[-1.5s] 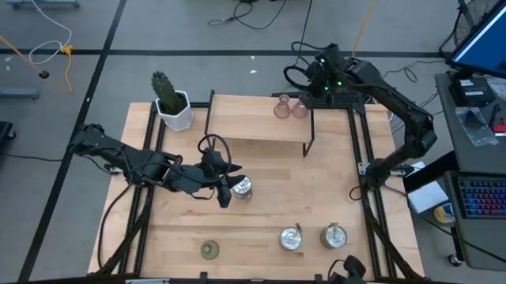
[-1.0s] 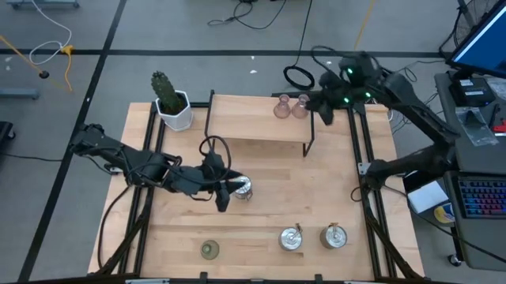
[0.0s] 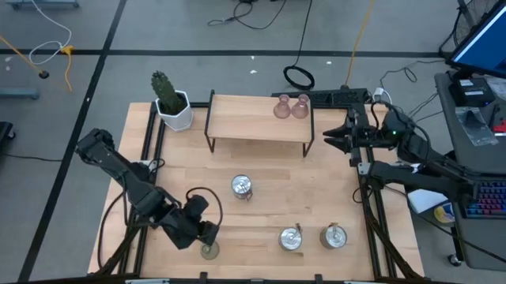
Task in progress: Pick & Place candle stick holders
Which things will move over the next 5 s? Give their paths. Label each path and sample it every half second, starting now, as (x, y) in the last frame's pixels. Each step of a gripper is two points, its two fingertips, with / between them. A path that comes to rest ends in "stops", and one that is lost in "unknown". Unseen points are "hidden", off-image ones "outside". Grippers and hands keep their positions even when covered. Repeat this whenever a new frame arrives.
green glass candlestick holder: (210, 249) (210, 249) (210, 249) (210, 249) hidden hidden hidden hidden (259, 223) (273, 210) (277, 185)
robot's left gripper: (209, 233)/(215, 236) (197, 250)/(205, 253) (195, 245)/(203, 248) (197, 244)/(205, 246) (200, 248)/(207, 250) (203, 249)/(205, 249) (209, 249)/(209, 249) (224, 237)/(224, 237) (256, 219)/(256, 219) (262, 208)/(262, 208) (266, 184)/(266, 184)
robot's right gripper: (323, 138)/(323, 134) (323, 139)/(323, 135) (323, 139)/(323, 135) (323, 139)/(323, 135) (323, 139)/(323, 135) (323, 139)/(323, 135) (323, 139)/(323, 135) (315, 140)/(315, 136) (306, 142)/(307, 139) (307, 152)/(307, 148) (302, 178)/(299, 173)

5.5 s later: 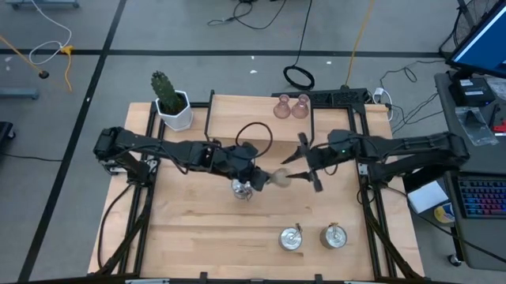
green glass candlestick holder: (279, 177) (278, 175) (277, 174) (276, 172) (277, 167) (277, 161) (281, 144) (289, 124) stops
robot's left gripper: (268, 177)/(269, 177) (268, 175)/(268, 175) (268, 173)/(268, 173) (269, 171)/(270, 172) (268, 171)/(271, 173) (267, 173)/(271, 176) (266, 179)/(270, 183) (256, 179)/(260, 184) (253, 167)/(257, 172) (253, 161)/(257, 167) (252, 162)/(256, 167)
robot's right gripper: (285, 175)/(282, 163) (272, 177)/(270, 161) (267, 179)/(265, 164) (267, 177)/(266, 166) (267, 175)/(266, 168) (270, 173)/(269, 165) (273, 150)/(274, 143) (279, 125)/(282, 119) (289, 116)/(294, 112) stops

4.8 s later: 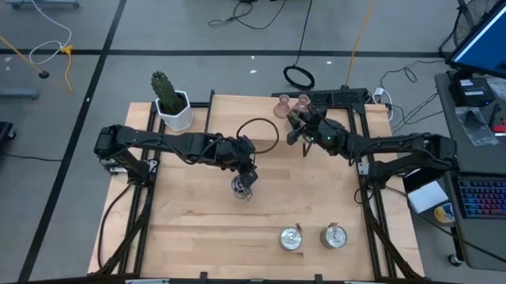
robot's left gripper: (252, 161)/(256, 167) (252, 162)/(256, 168) (252, 163)/(256, 169) (252, 165)/(255, 171) (252, 168)/(255, 174) (252, 169)/(255, 175) (250, 178)/(253, 184) (242, 193)/(246, 198) (236, 194)/(241, 198) stops
robot's right gripper: (288, 114)/(293, 110) (288, 114)/(293, 111) (287, 116)/(292, 113) (287, 117)/(292, 113) (286, 117)/(295, 111) (292, 114)/(300, 107) (299, 128)/(303, 119) (305, 168)/(303, 159) (307, 179)/(304, 170) (309, 186)/(307, 177) (309, 189)/(307, 181)

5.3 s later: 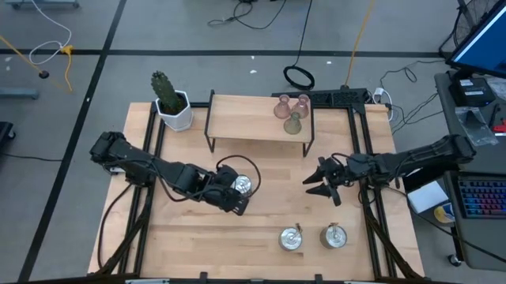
robot's left gripper: (237, 193)/(242, 197) (237, 184)/(245, 190) (235, 189)/(249, 200) (237, 184)/(249, 195) (236, 183)/(250, 196) (238, 173)/(252, 184) (237, 175)/(252, 184) (237, 177)/(252, 186) (235, 173)/(251, 182) stops

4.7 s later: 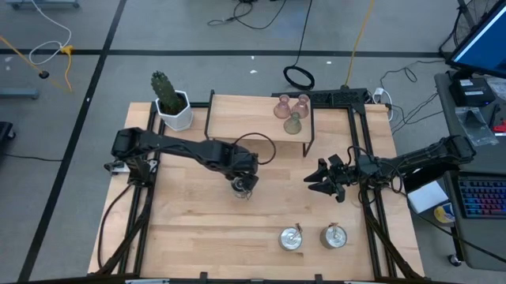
glass jar with silver lid: (242, 187) (242, 187) (242, 187) (242, 188) (242, 189) (241, 189) (240, 189) (239, 189) (238, 188) (246, 178) (250, 141)
robot's left gripper: (232, 171)/(248, 181) (234, 175)/(249, 185) (234, 175)/(250, 185) (235, 180)/(250, 190) (233, 179)/(247, 191) (231, 179)/(246, 190) (231, 179)/(246, 189) (231, 179)/(245, 188) (230, 179)/(245, 188) (236, 171)/(251, 176) (242, 134)/(256, 139)

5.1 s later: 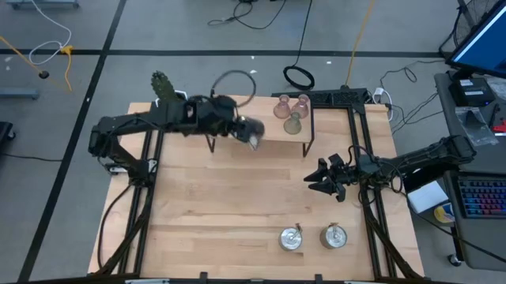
glass jar with silver lid: (250, 131) (243, 111) (238, 97) (233, 93) (227, 95) (224, 96) (224, 95) (224, 97) stops
robot's left gripper: (239, 123)/(254, 128) (232, 98)/(248, 105) (230, 89)/(246, 94) (227, 85)/(243, 91) (220, 87)/(235, 92) (217, 88)/(233, 92) (217, 87)/(233, 91) (216, 90)/(232, 93) (217, 92)/(234, 94) stops

